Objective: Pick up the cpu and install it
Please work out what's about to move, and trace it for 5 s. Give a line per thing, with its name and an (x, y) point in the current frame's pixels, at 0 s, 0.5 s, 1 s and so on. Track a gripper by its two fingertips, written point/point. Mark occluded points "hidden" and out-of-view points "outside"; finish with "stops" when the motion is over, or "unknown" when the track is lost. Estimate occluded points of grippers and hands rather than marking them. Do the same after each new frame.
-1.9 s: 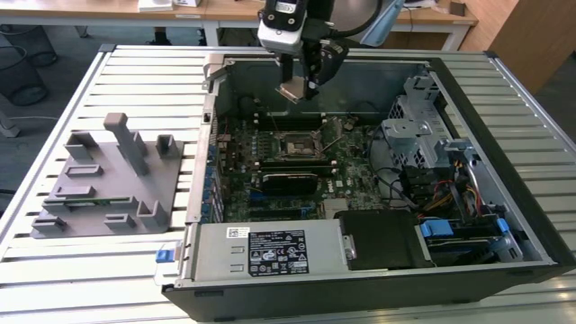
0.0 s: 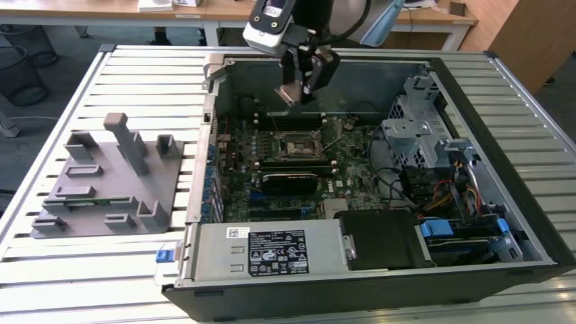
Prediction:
square silver CPU: (293, 93) (293, 94) (293, 96) (294, 98) (294, 99) (295, 100) (295, 101) stops
gripper: (304, 106)/(289, 90) (303, 108)/(290, 91) (302, 110)/(291, 93) (302, 113)/(293, 95) (301, 114)/(293, 96) (301, 114)/(294, 96) (300, 116)/(295, 98) (300, 117)/(296, 99) stops

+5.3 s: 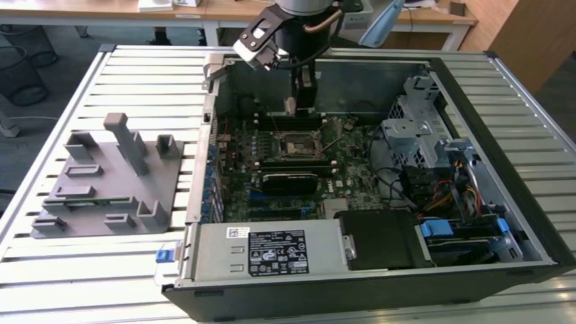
square silver CPU: (298, 105) (298, 107) (299, 109) (299, 112) (300, 114) (301, 116) (301, 118) (301, 119) (301, 121) (300, 123) (300, 126)
gripper: (300, 120)/(297, 103) (301, 121)/(298, 104) (302, 123)/(299, 106) (302, 126)/(299, 109) (302, 128)/(300, 112) (302, 130)/(300, 113) (302, 131)/(300, 115) (302, 133)/(300, 116) (302, 135)/(299, 118) (302, 137)/(299, 121) (302, 139)/(299, 123)

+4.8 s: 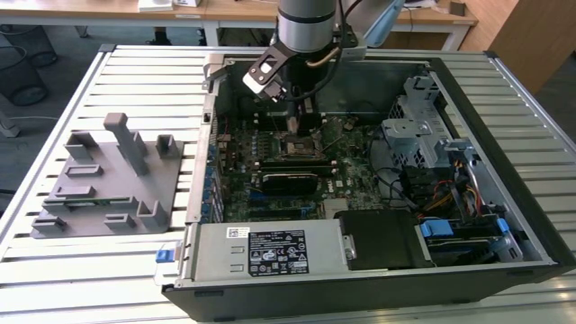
square silver CPU: (300, 125) (300, 127) (299, 129) (299, 132) (299, 135) (299, 136) (299, 137) (299, 138) stops
gripper: (302, 138)/(299, 122) (301, 141)/(298, 125) (301, 143)/(298, 127) (301, 145)/(298, 129) (301, 147)/(298, 131) (300, 148)/(298, 132) (300, 149)/(298, 133) (300, 151)/(297, 135) stops

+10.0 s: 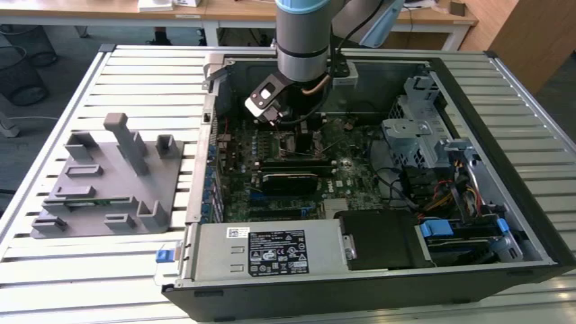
gripper: (300, 157)/(297, 137) (300, 155)/(297, 137) (299, 150)/(298, 141) (299, 145)/(298, 143) (299, 143)/(299, 143) (299, 143)/(299, 143) (299, 142)/(299, 142) (299, 141)/(299, 141) (299, 140)/(299, 140) (299, 136)/(299, 136) (300, 130)/(299, 129)

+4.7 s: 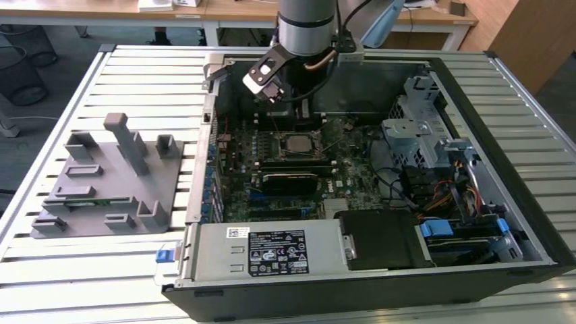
gripper: (299, 134)/(299, 133) (300, 127)/(300, 126) (303, 125)/(303, 125) (305, 127)/(305, 127) (306, 133)/(306, 133) (315, 133)/(315, 133) (326, 133)/(326, 133) (335, 132)/(335, 132) (339, 131)/(339, 130) (342, 128)/(342, 128) (347, 128)/(347, 127)

